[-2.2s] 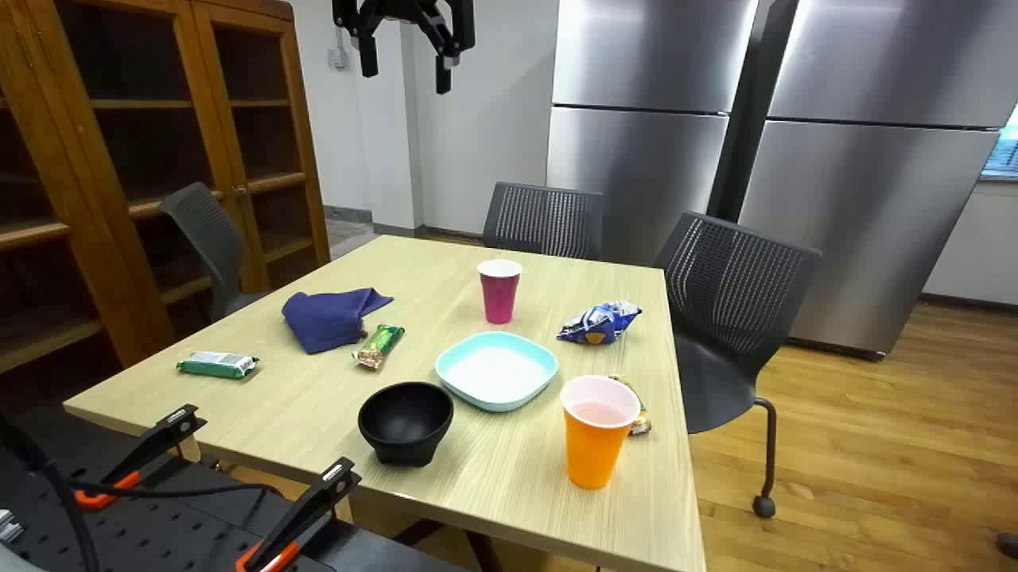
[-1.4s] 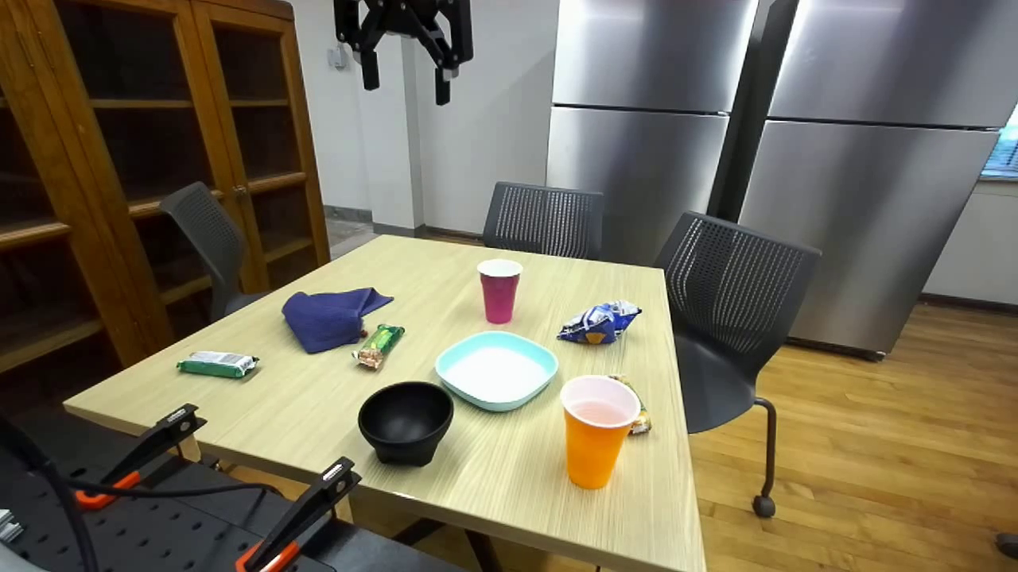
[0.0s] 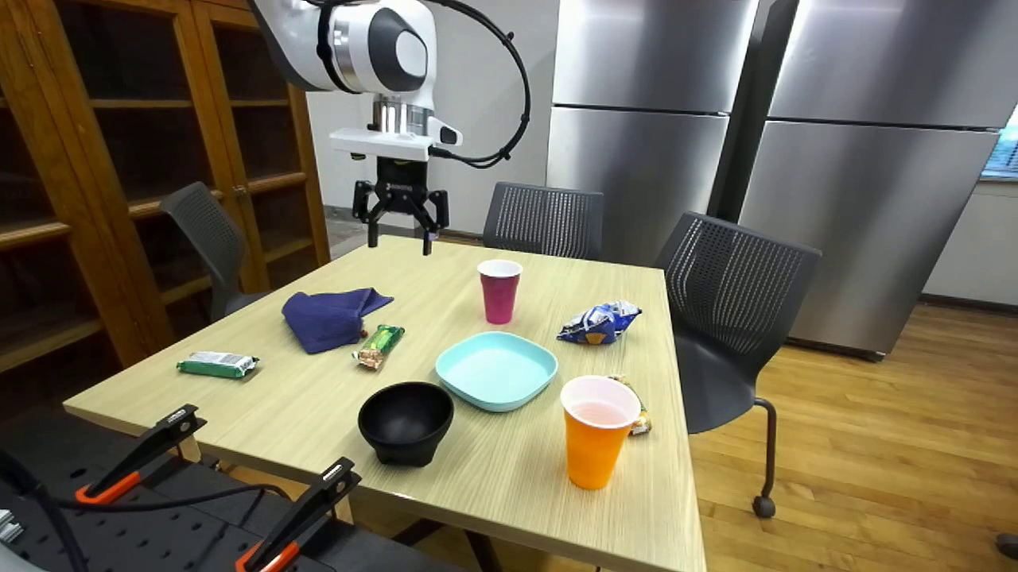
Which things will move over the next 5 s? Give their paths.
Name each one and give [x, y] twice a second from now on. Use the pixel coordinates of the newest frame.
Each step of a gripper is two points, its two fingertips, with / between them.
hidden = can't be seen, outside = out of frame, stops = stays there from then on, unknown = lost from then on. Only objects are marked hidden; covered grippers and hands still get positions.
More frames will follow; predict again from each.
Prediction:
gripper: [427, 254]/[376, 248] [418, 287]/[367, 282] [403, 313]/[352, 311] [402, 323]/[353, 322] [404, 326]/[357, 326] [403, 332]/[356, 331] [405, 349]/[360, 348] [405, 344]/[360, 343] [404, 341]/[360, 340] [399, 346]/[368, 346] [392, 346]/[373, 346]

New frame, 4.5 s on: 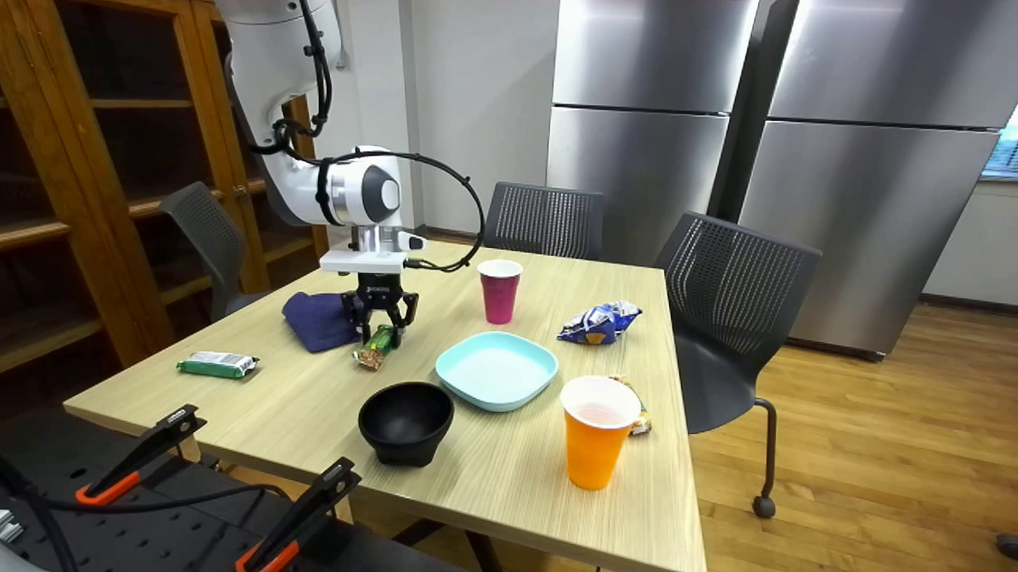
green granola bar: [377, 346] [379, 345] [387, 334] [413, 321] [434, 326] [453, 335] [467, 345] [473, 357] stops
gripper: [398, 346]/[369, 346] [392, 346]/[373, 346] [404, 335]/[385, 334] [428, 322]/[410, 318] [459, 327]/[444, 322] [474, 339]/[460, 333] [482, 348]/[469, 342] [487, 342]/[457, 329] [446, 328]/[407, 322] [400, 323]/[354, 323] [371, 315]/[320, 325]

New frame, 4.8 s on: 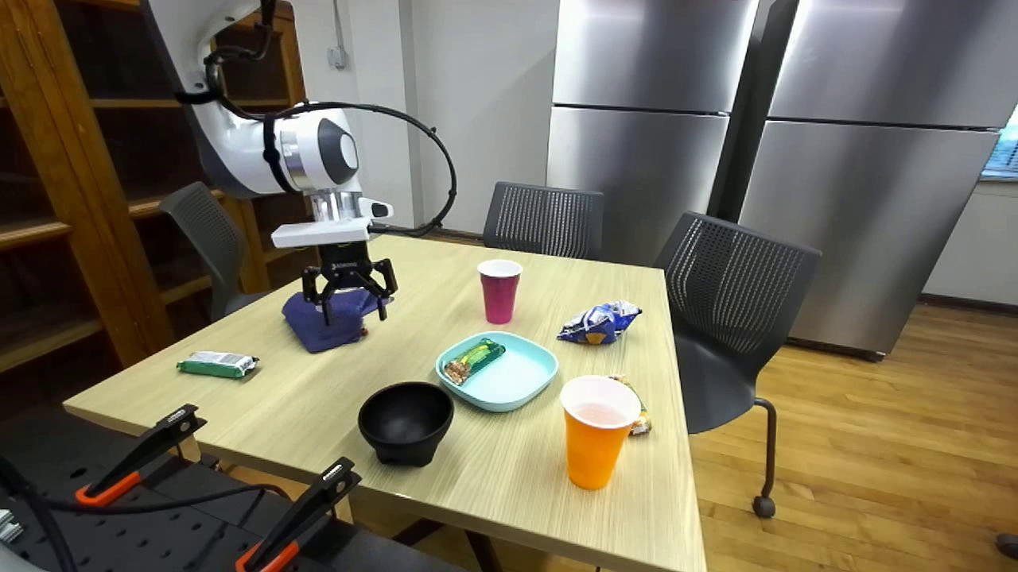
gripper: [383, 319]/[333, 325] [349, 309]/[298, 325] [312, 304]/[263, 324] [281, 310]/[234, 332] [262, 333]/[220, 355] [253, 338]/[217, 360] [255, 344]/[224, 363] [252, 345]/[222, 364] [248, 346]/[218, 367] [230, 352]/[202, 375] [228, 351]/[200, 376]

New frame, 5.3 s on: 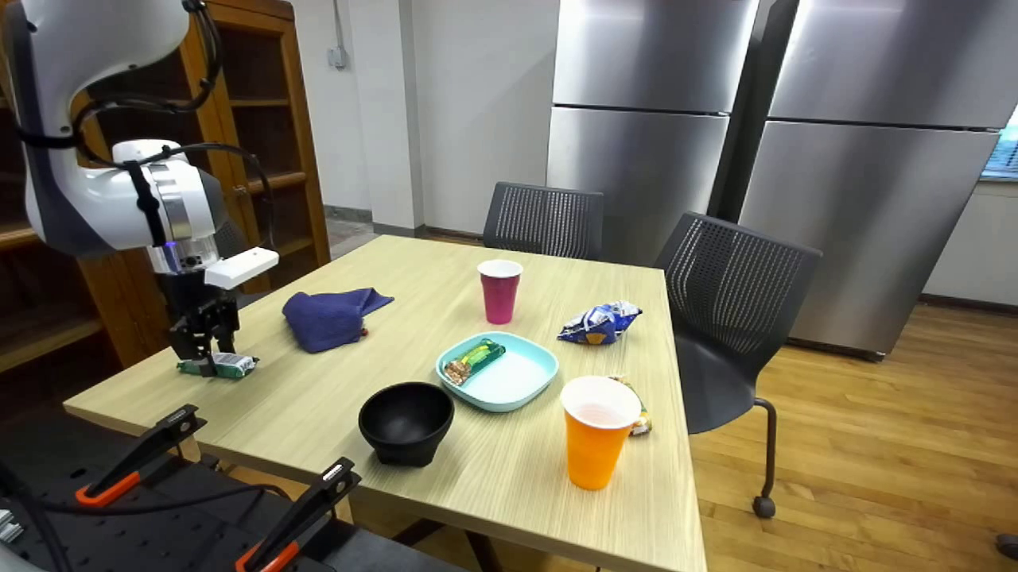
green granola bar with white label: [218, 365] [217, 363] [227, 334] [270, 309] [318, 297] [368, 293] [408, 302] [438, 321] [464, 326] [481, 328] [489, 339]
gripper: [228, 358]/[211, 374] [227, 360]/[216, 370] [238, 331]/[223, 340] [276, 305]/[258, 313] [336, 293]/[316, 298] [385, 290]/[365, 293] [420, 305]/[400, 304] [451, 330]/[430, 325] [480, 335]/[459, 329] [501, 330]/[483, 322] [502, 347]/[485, 338]

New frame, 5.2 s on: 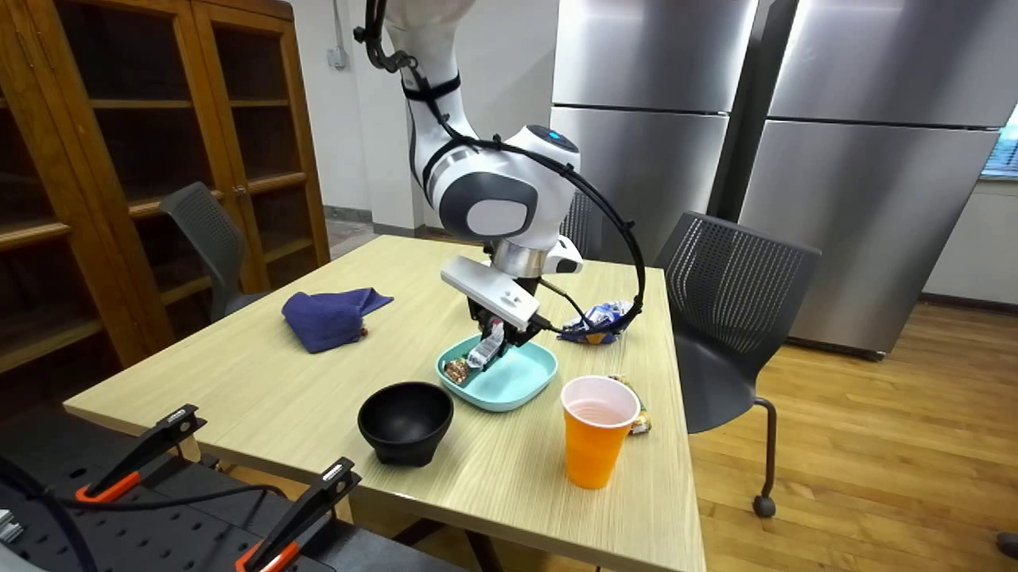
green granola bar with white label: [490, 346] [482, 349] [504, 367] [514, 375] stops
gripper: [502, 355]/[485, 345] [496, 356]/[478, 347] [492, 336]/[450, 315] [478, 325]/[429, 305] [478, 317]/[425, 300] [477, 318]/[425, 301] [527, 311]/[473, 296] [584, 309]/[526, 299] [622, 318]/[565, 311] [652, 340]/[594, 336] [662, 363]/[607, 363]

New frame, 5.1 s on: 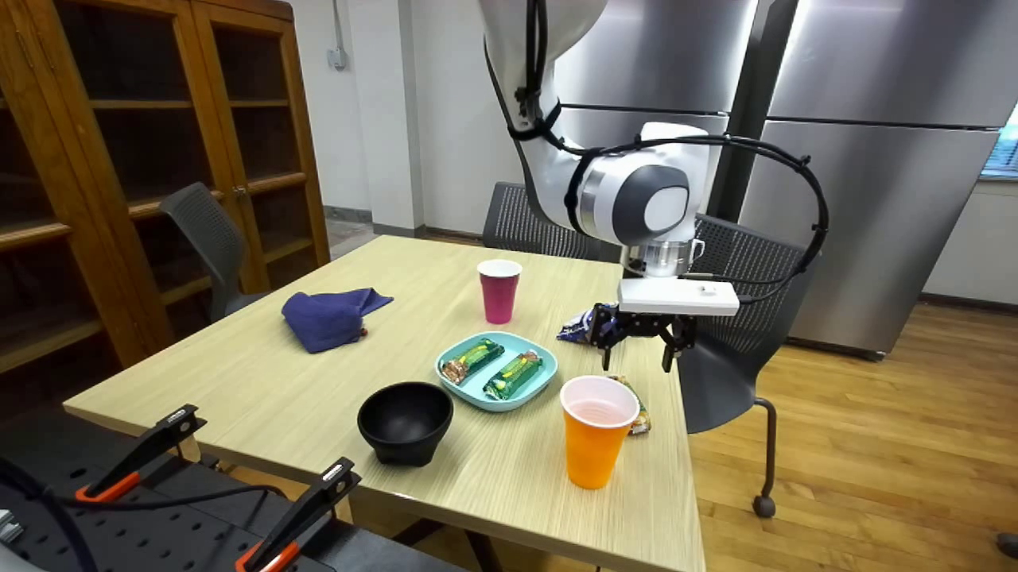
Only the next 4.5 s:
orange and green granola bar: [628, 405] [628, 405] [628, 405] [634, 404] [631, 389] [609, 354] [565, 331] [528, 336] [508, 341] [489, 346]
gripper: [664, 370]/[608, 371] [666, 387]/[611, 389] [660, 395]/[607, 398] [647, 399]/[624, 400] [647, 397]/[624, 398] [624, 347]/[602, 344] [582, 326]/[561, 320] [529, 340]/[510, 331] [495, 350]/[478, 339] [499, 352]/[482, 340]

